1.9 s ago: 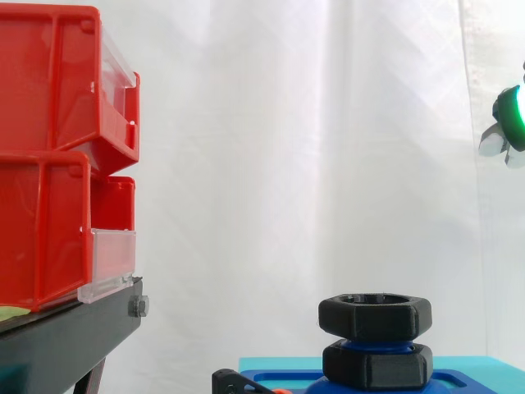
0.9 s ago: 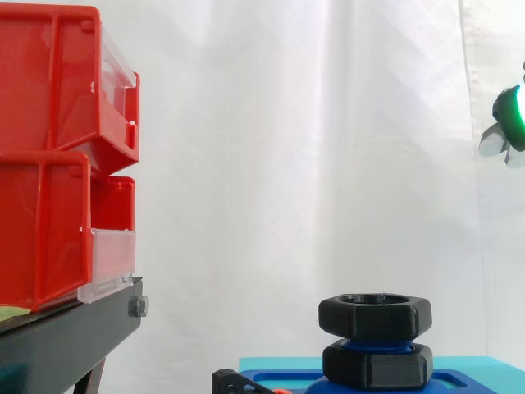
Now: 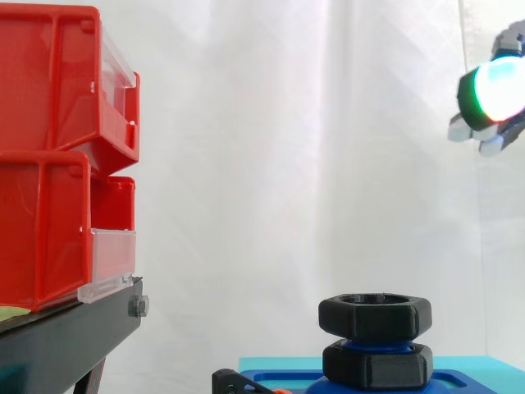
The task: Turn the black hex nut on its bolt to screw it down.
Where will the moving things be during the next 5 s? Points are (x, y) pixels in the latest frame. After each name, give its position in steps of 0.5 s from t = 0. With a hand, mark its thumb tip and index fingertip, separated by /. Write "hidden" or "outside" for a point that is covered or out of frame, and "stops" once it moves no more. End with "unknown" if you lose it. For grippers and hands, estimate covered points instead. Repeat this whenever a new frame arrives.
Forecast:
five-fingered robot hand: (523, 49)/(486, 120) (523, 0)/(437, 74) (491, 74)/(332, 182) (437, 137)/(294, 222) (399, 182)/(285, 240) (346, 172)/(268, 248) (326, 230)/(271, 308) (344, 273)/(273, 340) (352, 294)/(274, 354) (354, 286)/(278, 347) (361, 282)/(285, 340)

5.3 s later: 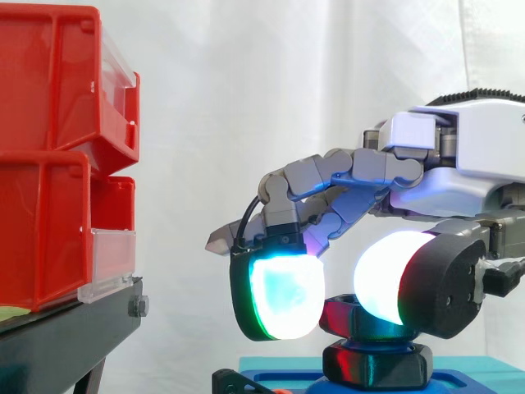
five-fingered robot hand: (359, 277)/(285, 332) (375, 230)/(302, 326) (382, 180)/(305, 301) (360, 130)/(272, 247) (341, 116)/(253, 236) (349, 161)/(269, 279) (358, 206)/(285, 322) (358, 238)/(286, 351) (353, 282)/(283, 392) (344, 286)/(279, 392) (350, 278)/(287, 391)

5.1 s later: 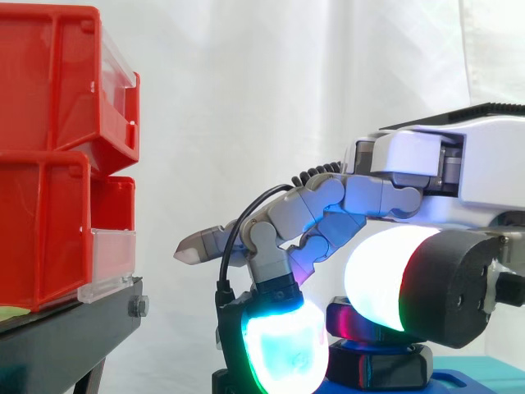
five-fingered robot hand: (351, 276)/(289, 390) (353, 274)/(297, 383) (353, 268)/(296, 372) (370, 245)/(294, 363) (379, 210)/(294, 328) (385, 173)/(294, 288) (380, 110)/(277, 242) (384, 142)/(288, 304) (387, 177)/(294, 331) (390, 209)/(299, 349) (389, 231)/(302, 357)

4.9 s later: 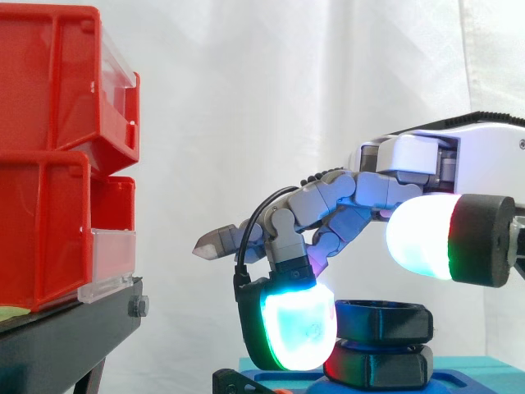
five-fingered robot hand: (392, 233)/(302, 363) (381, 226)/(301, 340) (376, 165)/(285, 288) (371, 103)/(269, 236) (403, 213)/(302, 336) (406, 236)/(305, 354) (399, 238)/(302, 349) (389, 235)/(303, 333) (398, 214)/(308, 315) (397, 206)/(296, 320) (396, 198)/(285, 326)

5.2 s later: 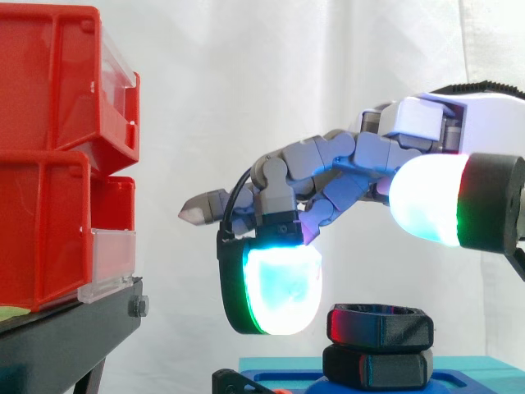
five-fingered robot hand: (395, 195)/(281, 328) (415, 258)/(305, 377) (412, 238)/(295, 357) (410, 258)/(299, 363) (411, 271)/(299, 362) (413, 274)/(295, 353) (415, 274)/(299, 347) (409, 230)/(294, 306) (394, 186)/(280, 259) (397, 242)/(278, 280) (401, 297)/(276, 300)

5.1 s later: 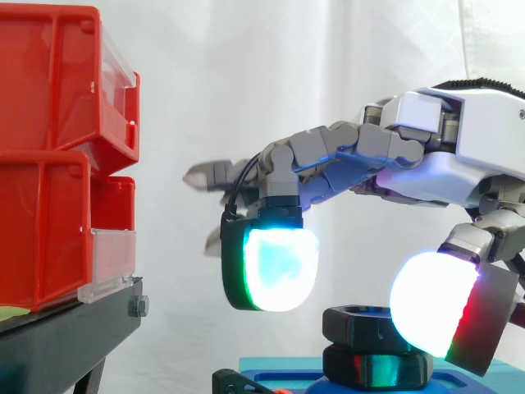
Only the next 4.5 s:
five-fingered robot hand: (402, 308)/(276, 305) (424, 332)/(254, 322) (440, 337)/(269, 336) (443, 337)/(287, 346) (429, 342)/(289, 350) (429, 350)/(290, 354) (430, 358)/(292, 359) stops

